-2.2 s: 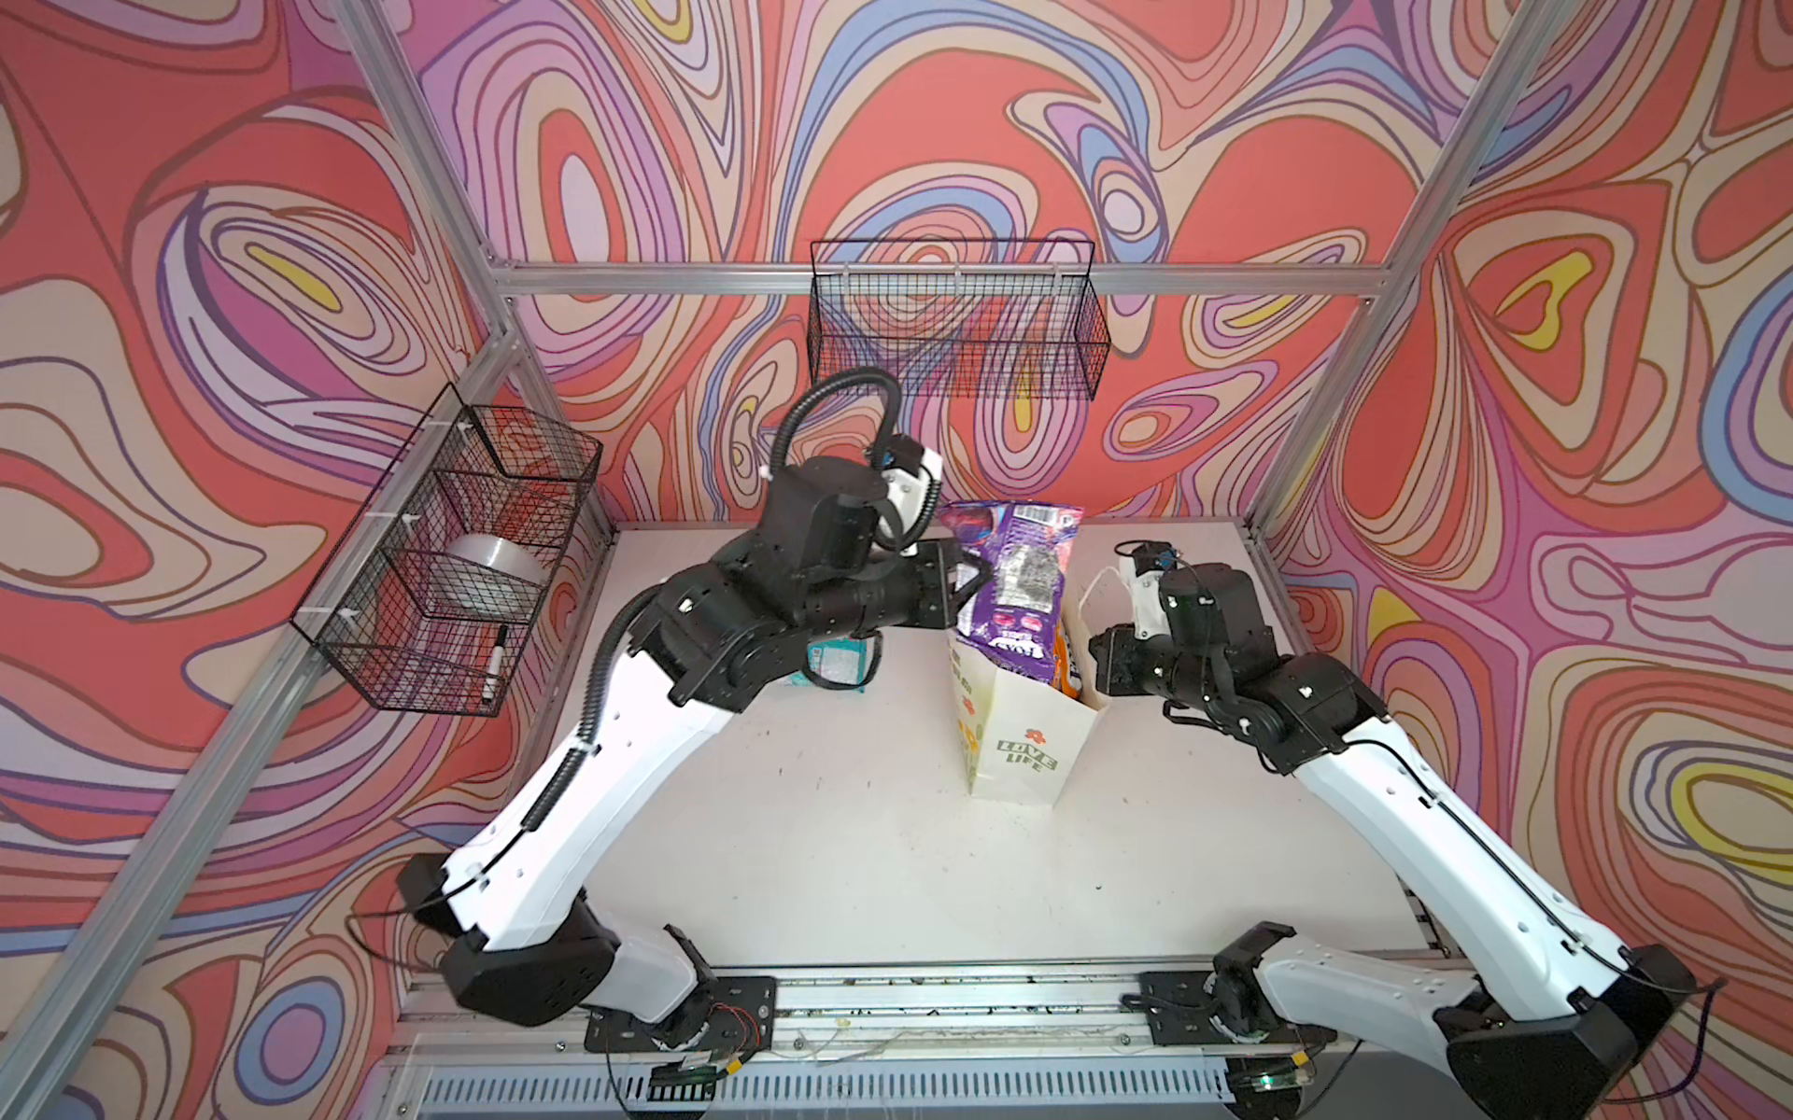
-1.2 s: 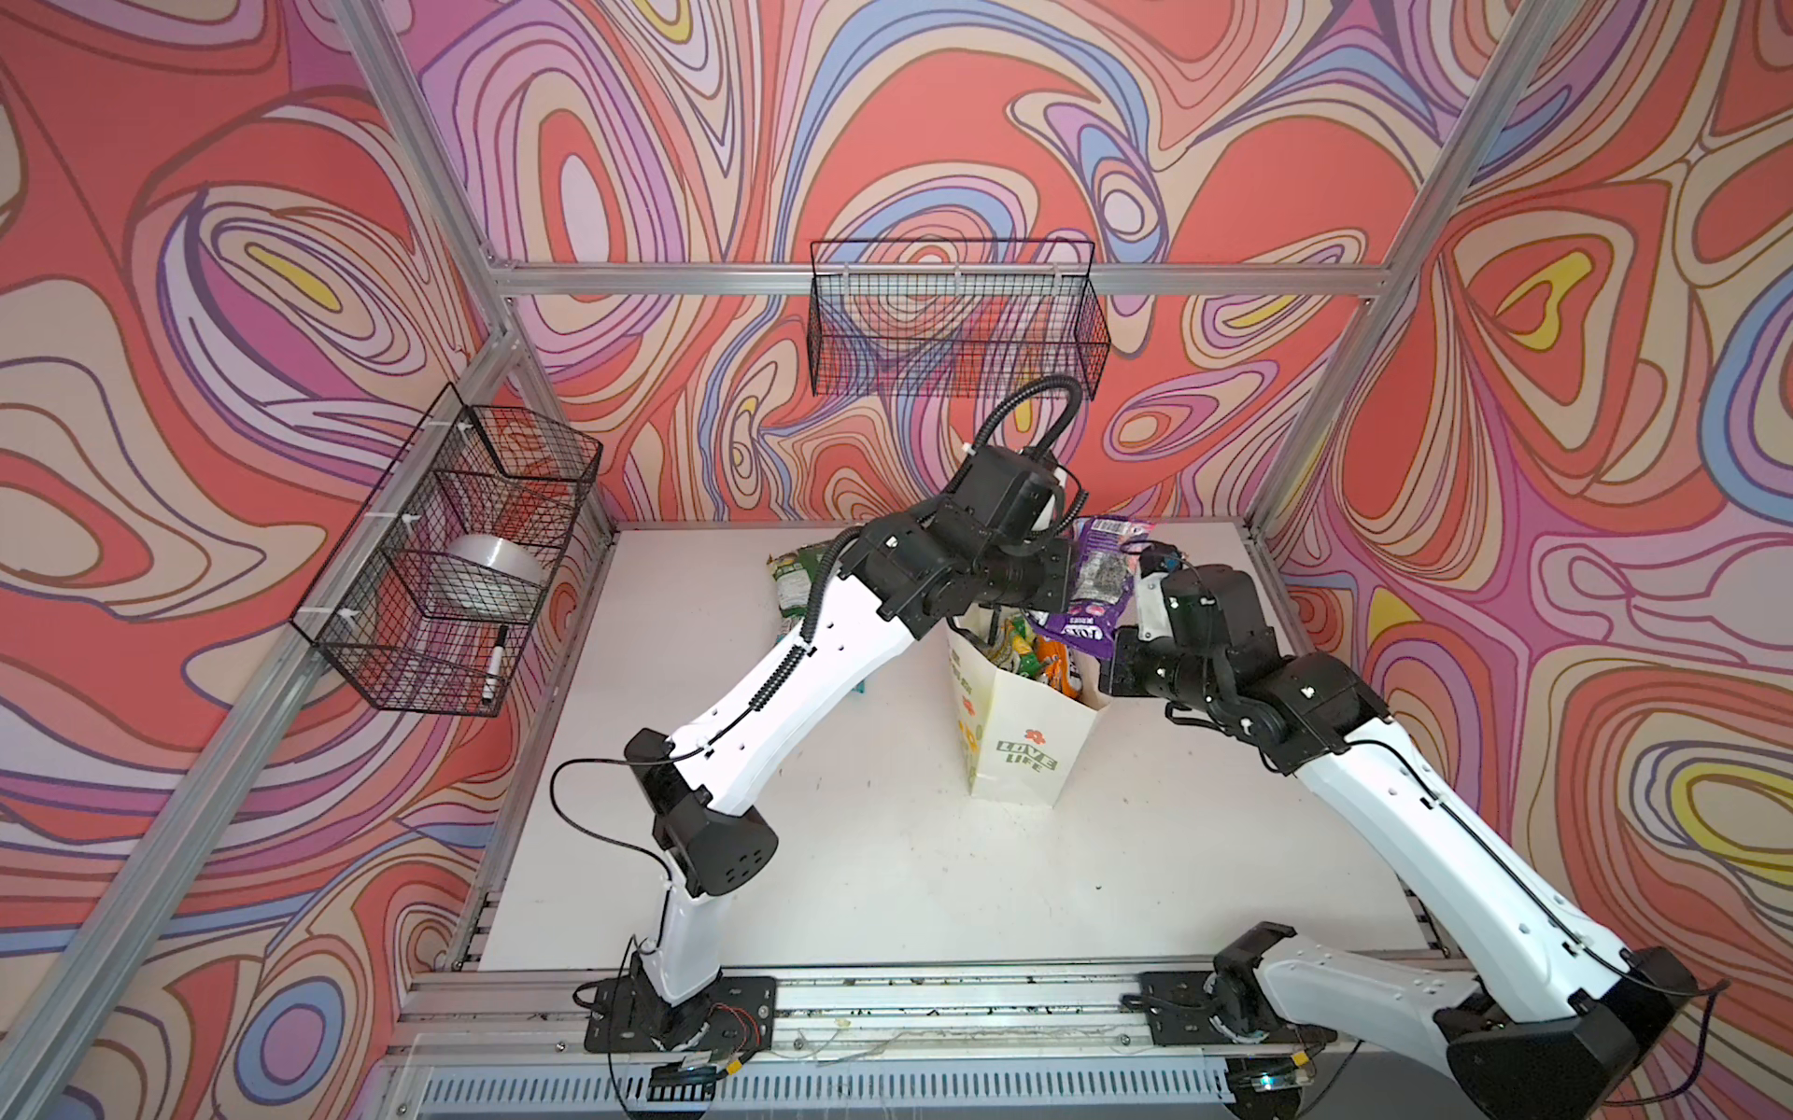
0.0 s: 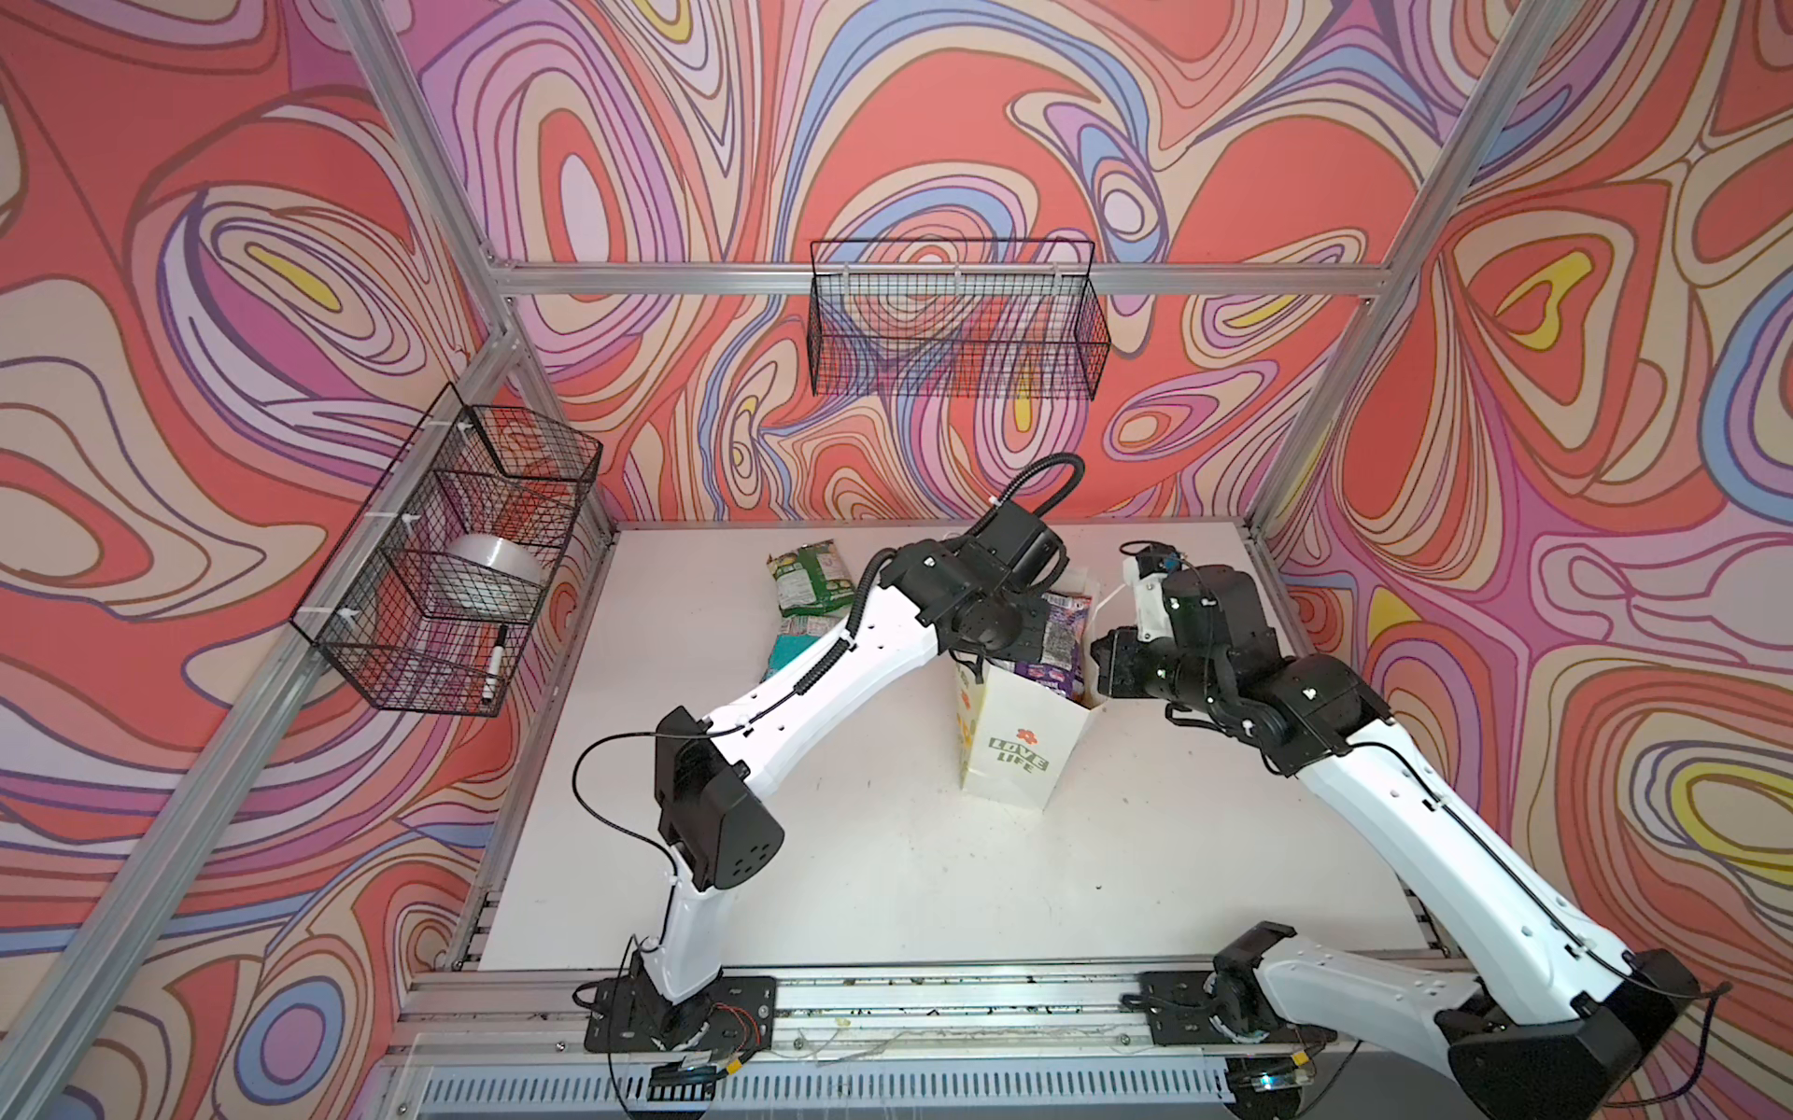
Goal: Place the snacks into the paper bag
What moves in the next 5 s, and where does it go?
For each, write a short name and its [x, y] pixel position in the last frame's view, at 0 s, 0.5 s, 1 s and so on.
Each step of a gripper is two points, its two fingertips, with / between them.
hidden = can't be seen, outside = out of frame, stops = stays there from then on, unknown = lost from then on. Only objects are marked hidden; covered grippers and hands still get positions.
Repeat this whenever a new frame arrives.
robot's left gripper: [1020, 639]/[1023, 640] [1018, 639]/[1035, 644] [1008, 584]/[1071, 598] [913, 585]/[998, 610] [793, 612]/[875, 606] [791, 672]/[859, 662] [777, 634]/[842, 626] [775, 646]/[836, 638] [791, 648]/[817, 643] [800, 660]/[802, 660] [794, 651]/[795, 651]

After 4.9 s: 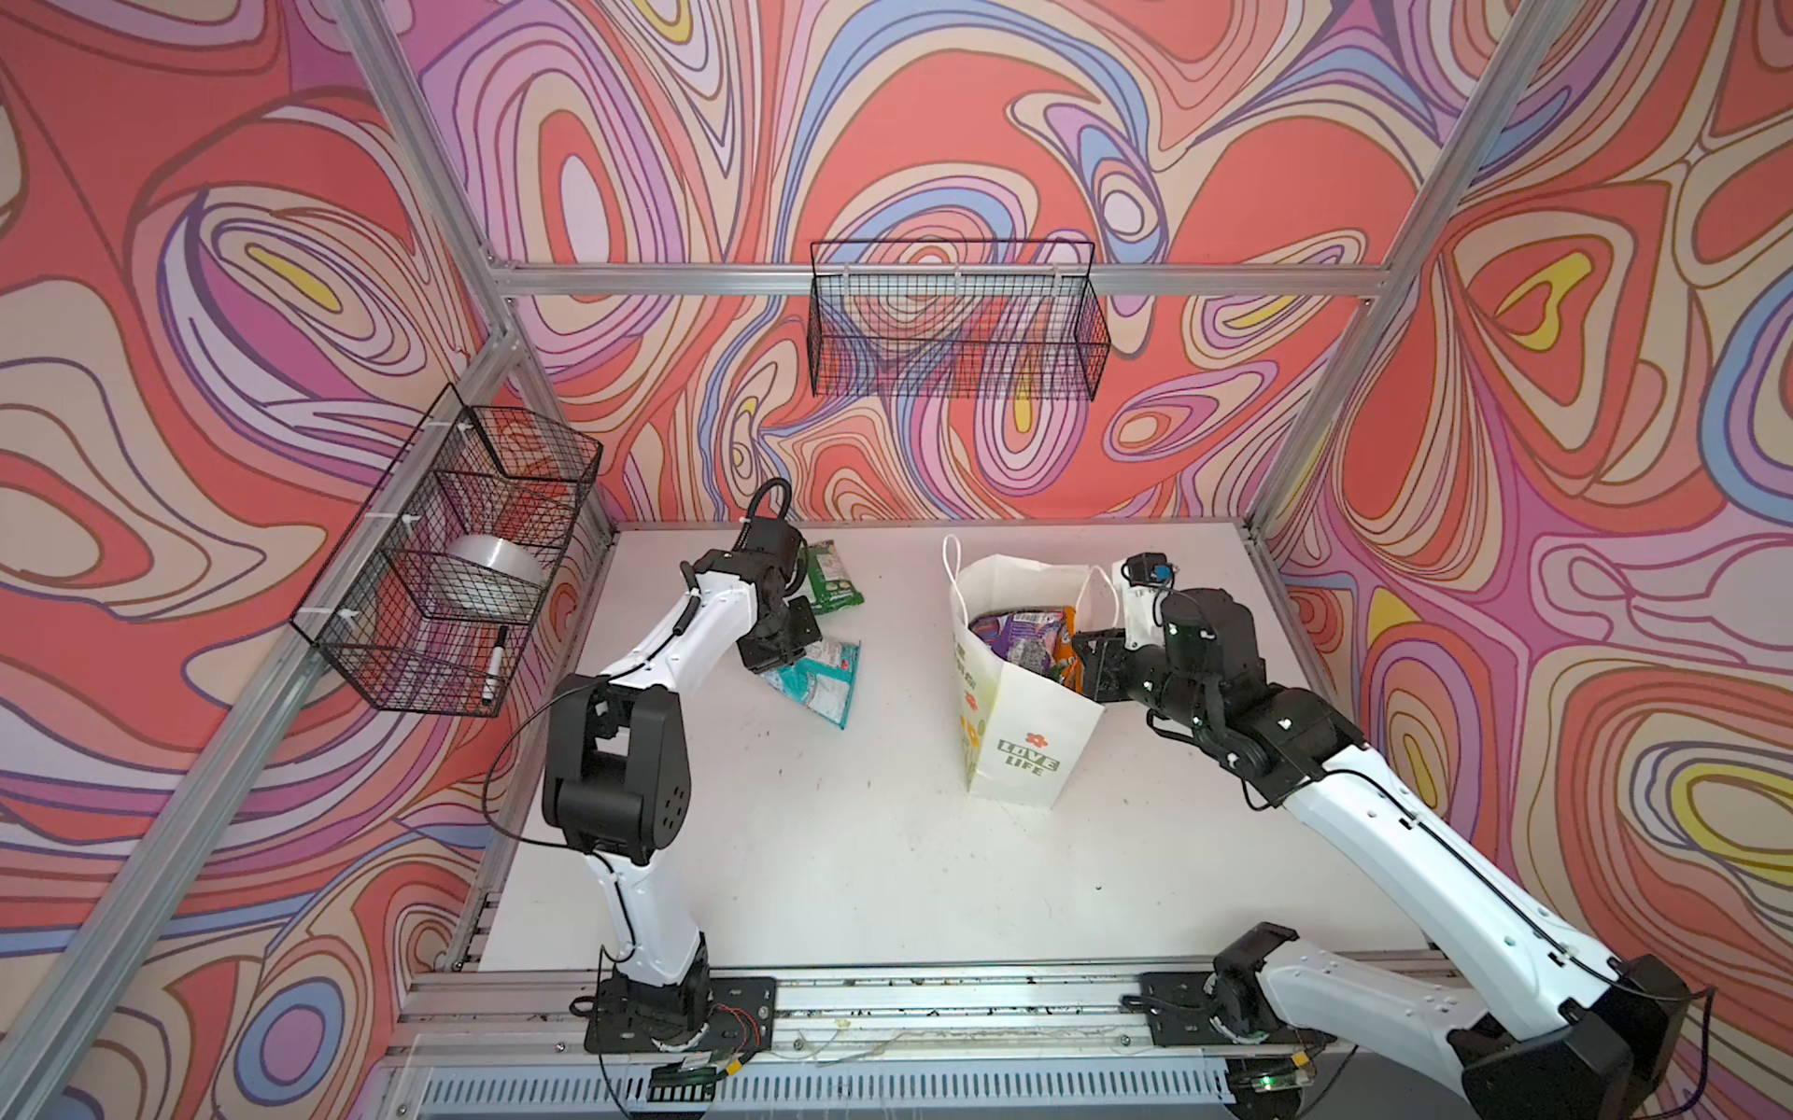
teal snack packet: [812, 678] [812, 669] [854, 617] [964, 554] [1050, 554] [1080, 573] [1061, 596] [1047, 613] [1028, 628] stops
robot's left gripper: [795, 655]/[797, 654] [787, 648]/[788, 647] [817, 598]/[818, 597] [918, 531]/[920, 531] [1065, 518]/[1067, 518] [1041, 543]/[1043, 543] [1045, 558]/[1047, 558] [1033, 574]/[1035, 575] [1024, 595]/[1026, 596] [1035, 610]/[1039, 614] [1035, 592]/[1064, 608]

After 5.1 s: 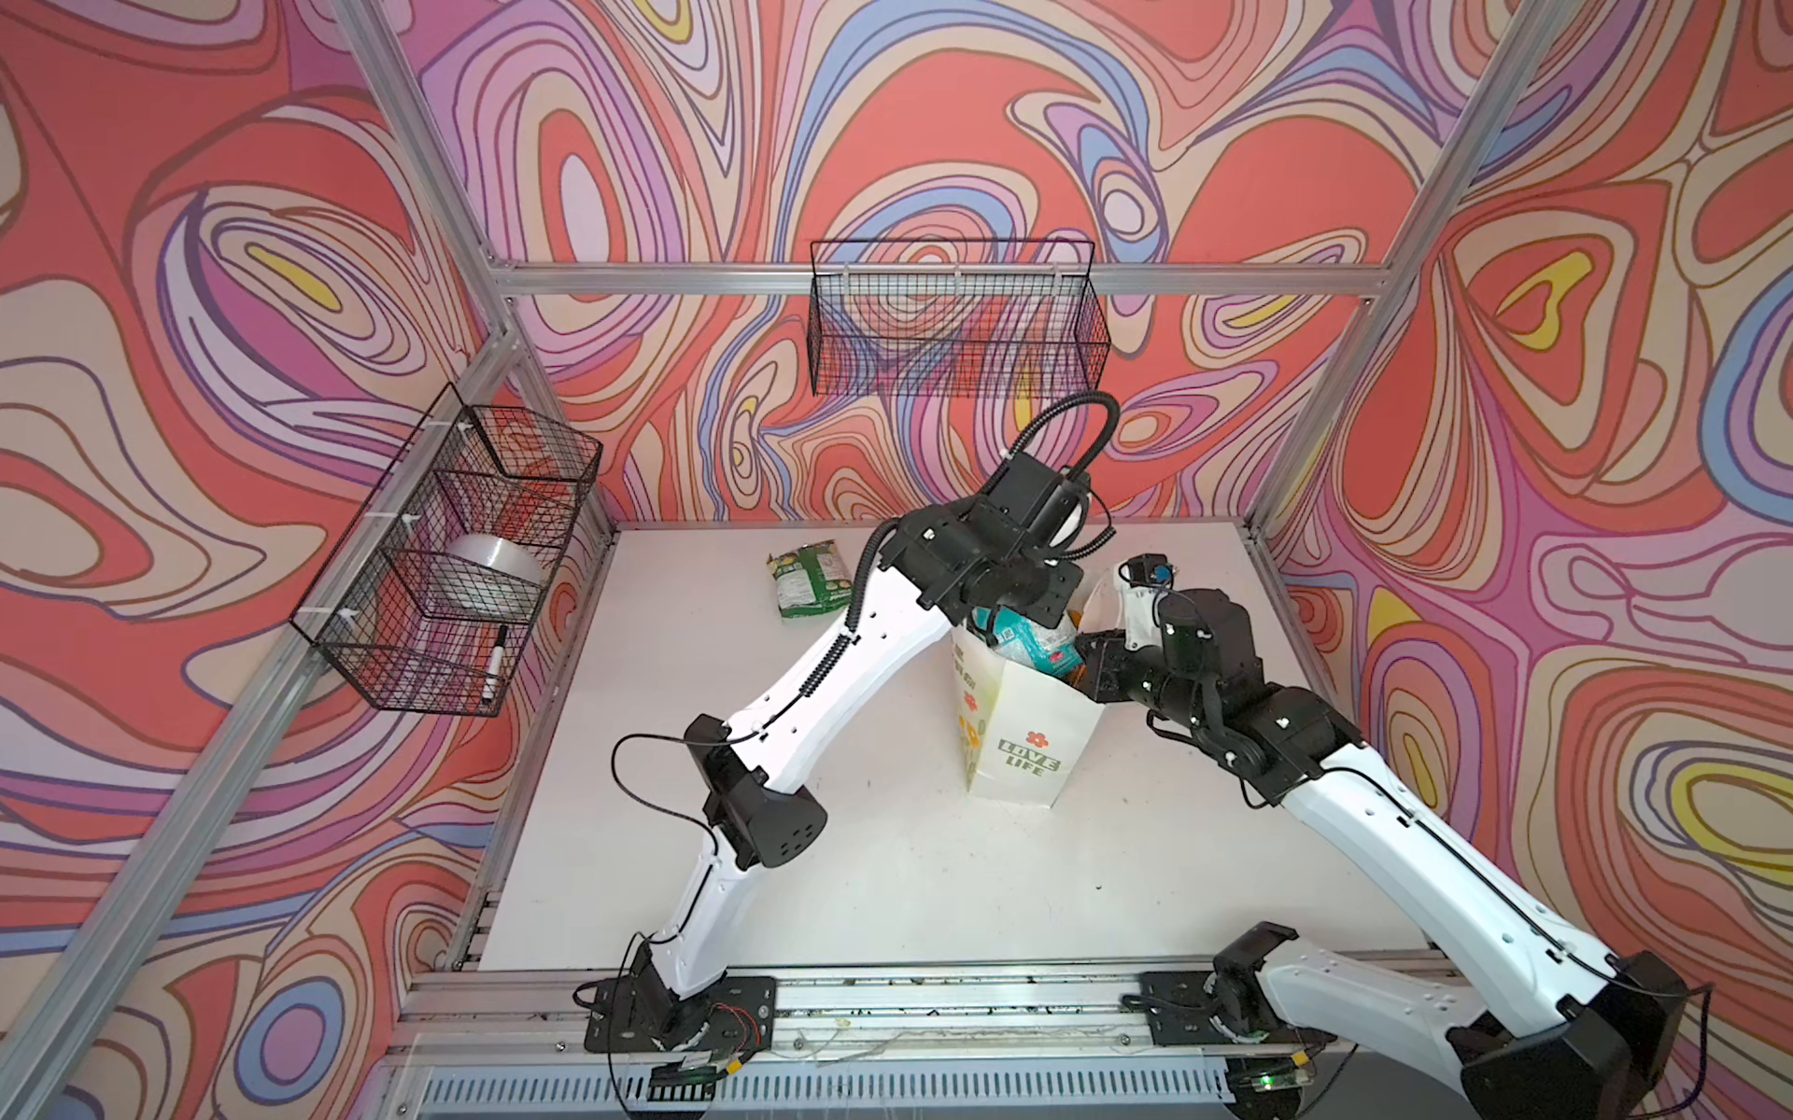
robot's left gripper: [1038, 577]/[1068, 593] [982, 539]/[1052, 562] [810, 581]/[891, 571] [779, 622]/[845, 602] [808, 616]/[867, 598] [784, 617]/[841, 596] [770, 588]/[822, 562] [786, 596]/[826, 573] [804, 589]/[817, 579] [802, 591]/[810, 586] [789, 610]/[796, 604]

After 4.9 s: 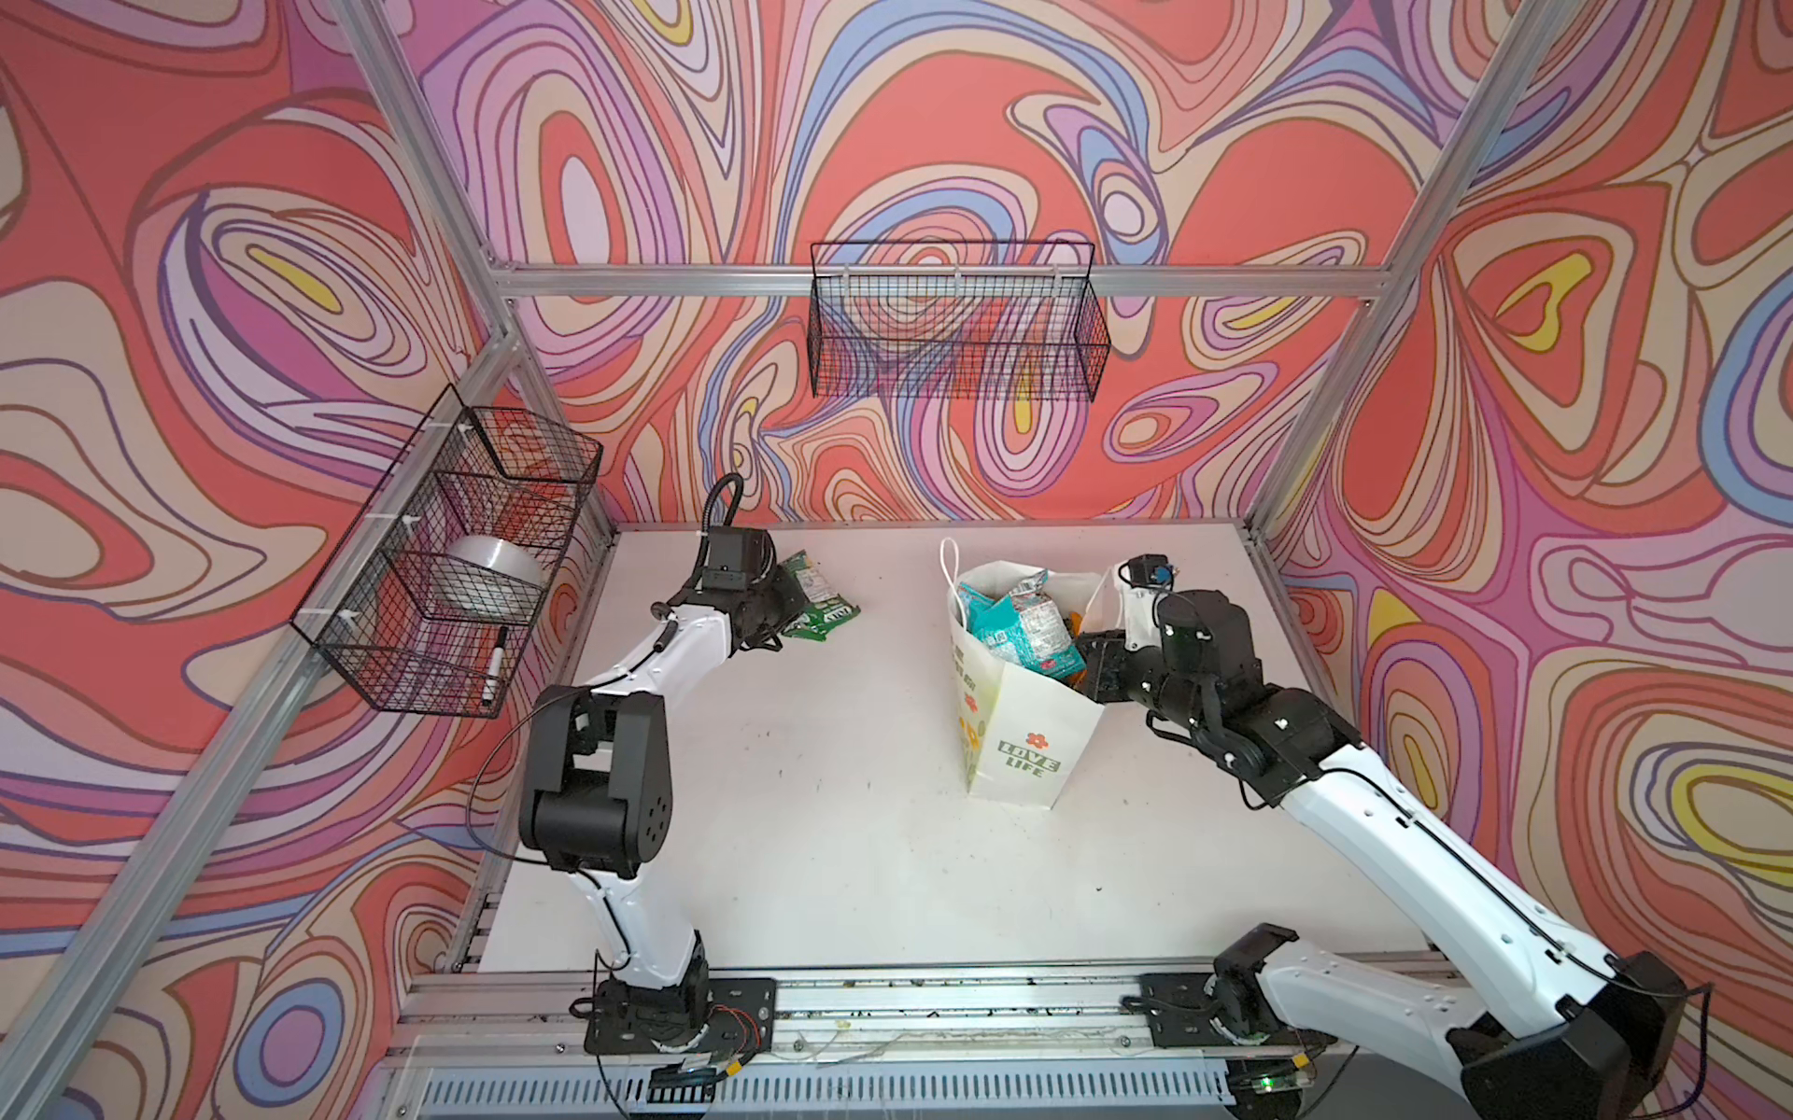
green snack packet: [810, 599] [829, 590] [918, 550] [1035, 534] [1059, 559] [1045, 613] [1047, 647] stops
robot's left gripper: [792, 602]/[799, 597] [792, 604]/[800, 599] [874, 558]/[885, 557] [1032, 522]/[1045, 525] [1033, 554]/[1044, 559] [1027, 594]/[1036, 600] [1032, 637]/[1040, 644] [1015, 629]/[1049, 655] [1016, 568]/[1047, 586] [1025, 625]/[1040, 633] [1033, 582]/[1077, 601]

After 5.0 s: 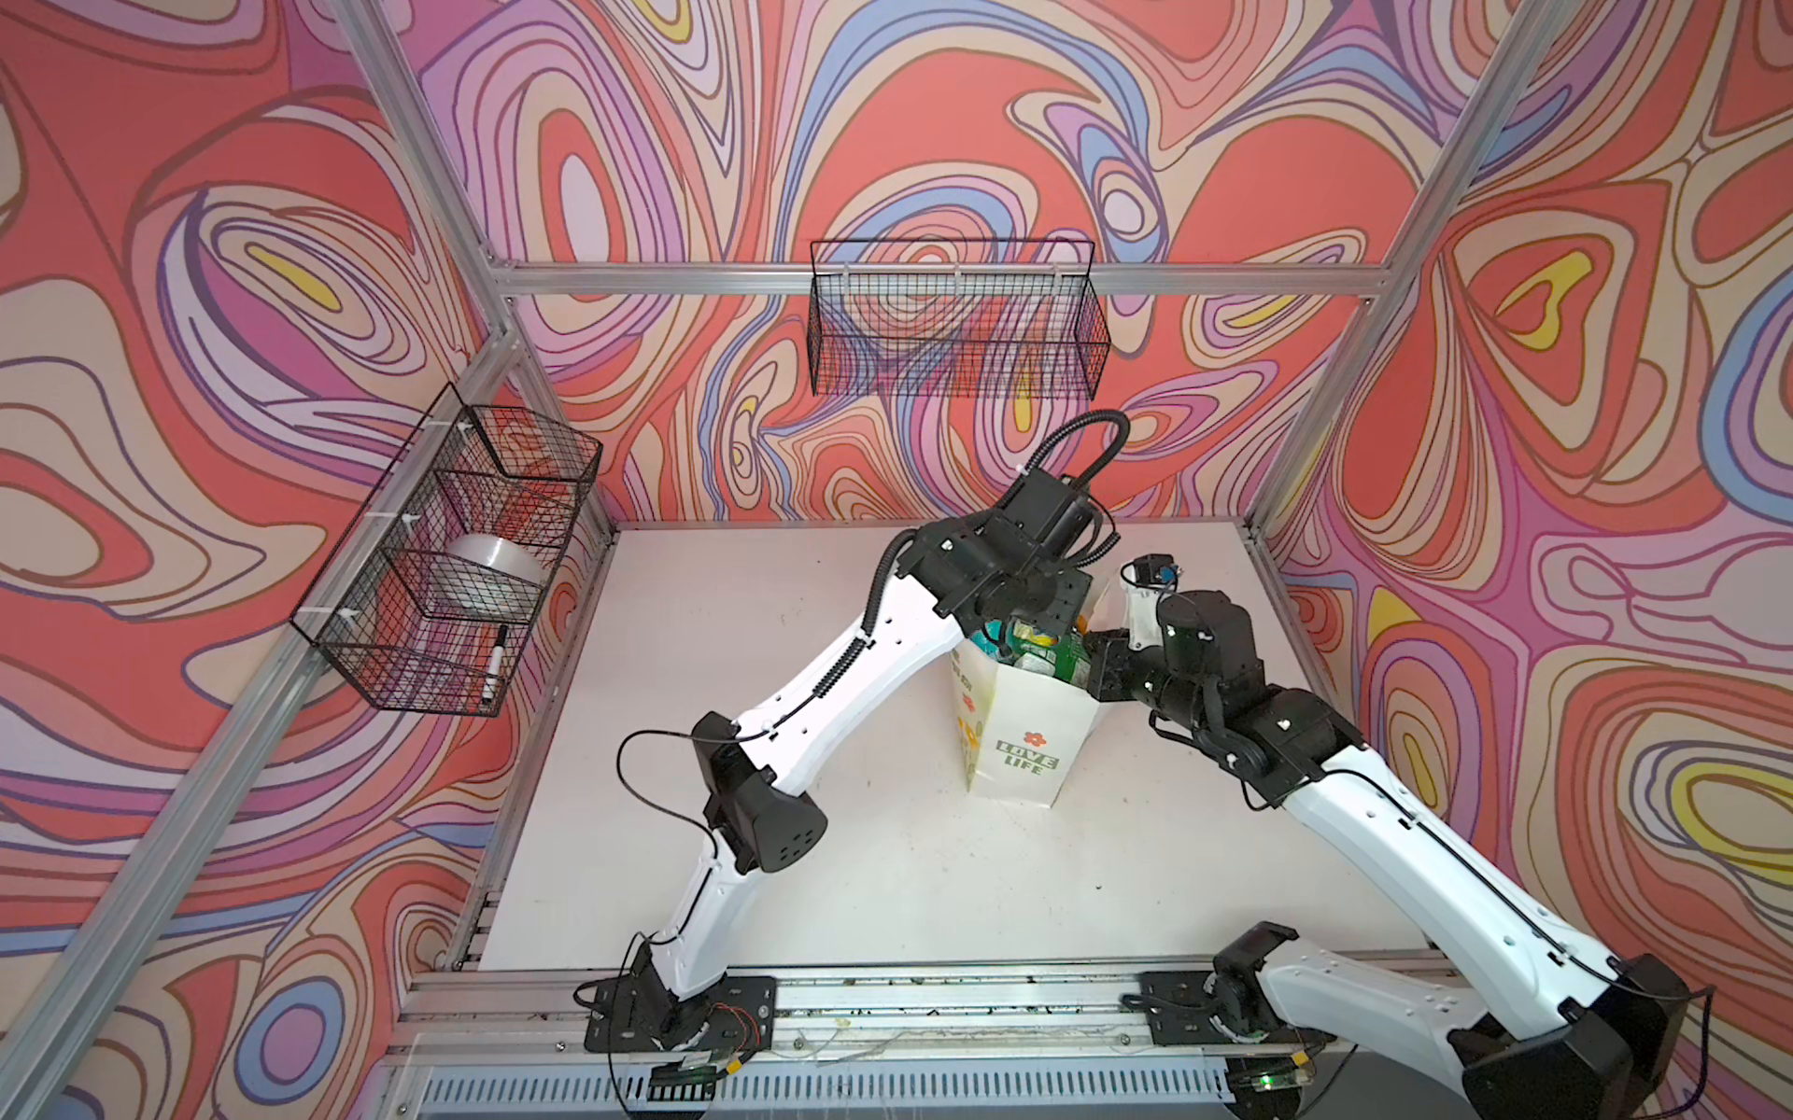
teal snack packet: [1014, 647] [1014, 647] [1012, 645] [1010, 643] [1000, 640] [960, 636] [921, 644] [910, 650] stops
green snack packet: [1045, 655] [1045, 652] [1046, 652] [1047, 652] [1039, 650] [997, 639] [965, 644] stops
white paper bag: [1025, 686] [1025, 686] [1025, 686] [1025, 686] [1019, 685] [986, 680] [955, 679] stops
robot's left gripper: [1033, 582]/[1077, 601] [937, 542]/[1024, 572] [904, 562]/[972, 574] [933, 582]/[966, 585] [966, 585]/[967, 585] [945, 572]/[947, 572] [895, 593]/[897, 593] [878, 604]/[899, 604] [817, 624]/[895, 623] [695, 666]/[782, 651] [674, 706]/[752, 683]
robot's right gripper: [1086, 639]/[1086, 639] [1069, 643]/[1115, 643] [1077, 598]/[1140, 601] [1069, 584]/[1105, 588] [1066, 579]/[1066, 579] [1034, 543]/[1034, 543] [1005, 542]/[1005, 542] [1005, 565]/[1019, 568] [1025, 573]/[1073, 582] [1086, 587]/[1153, 597] [1130, 617]/[1196, 643]

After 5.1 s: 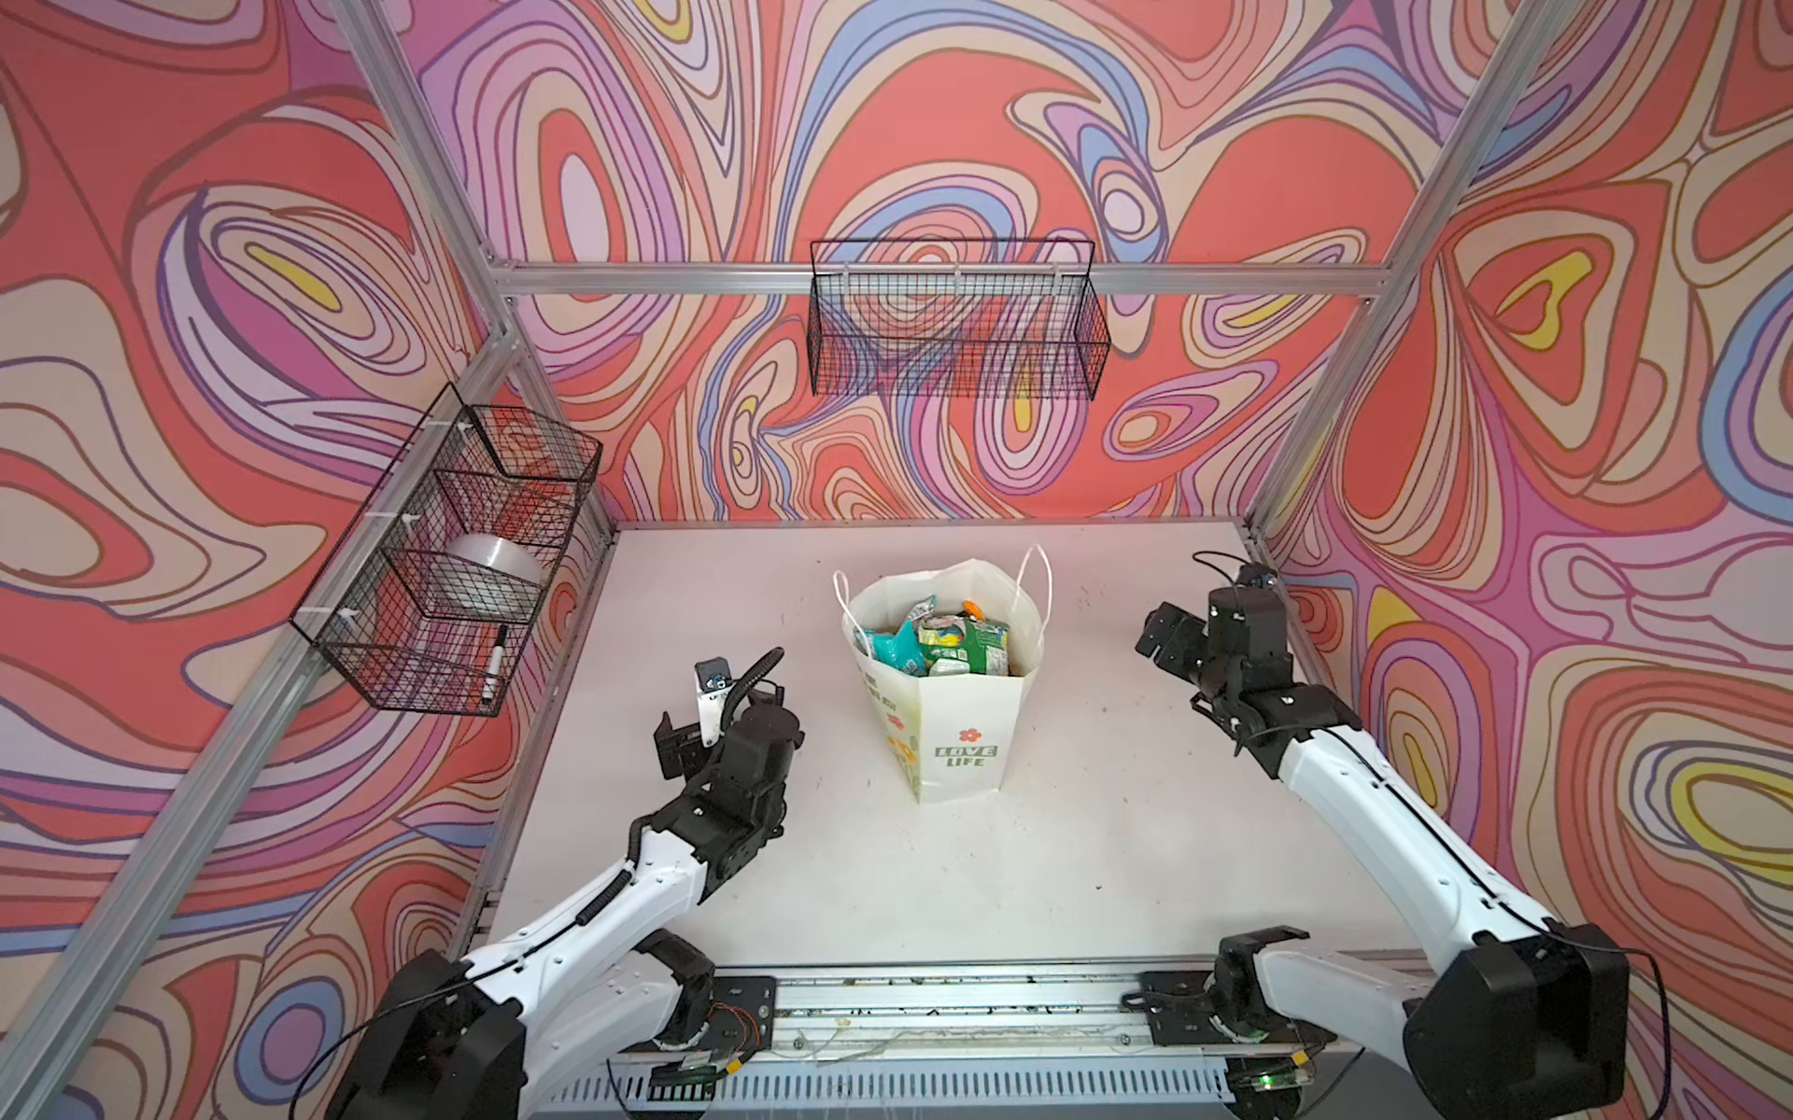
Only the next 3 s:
robot's right gripper: [1150, 617]/[1214, 648] [1168, 635]/[1225, 667] [1175, 646]/[1237, 669] [1151, 671]/[1212, 684] [1128, 643]/[1189, 646] stops

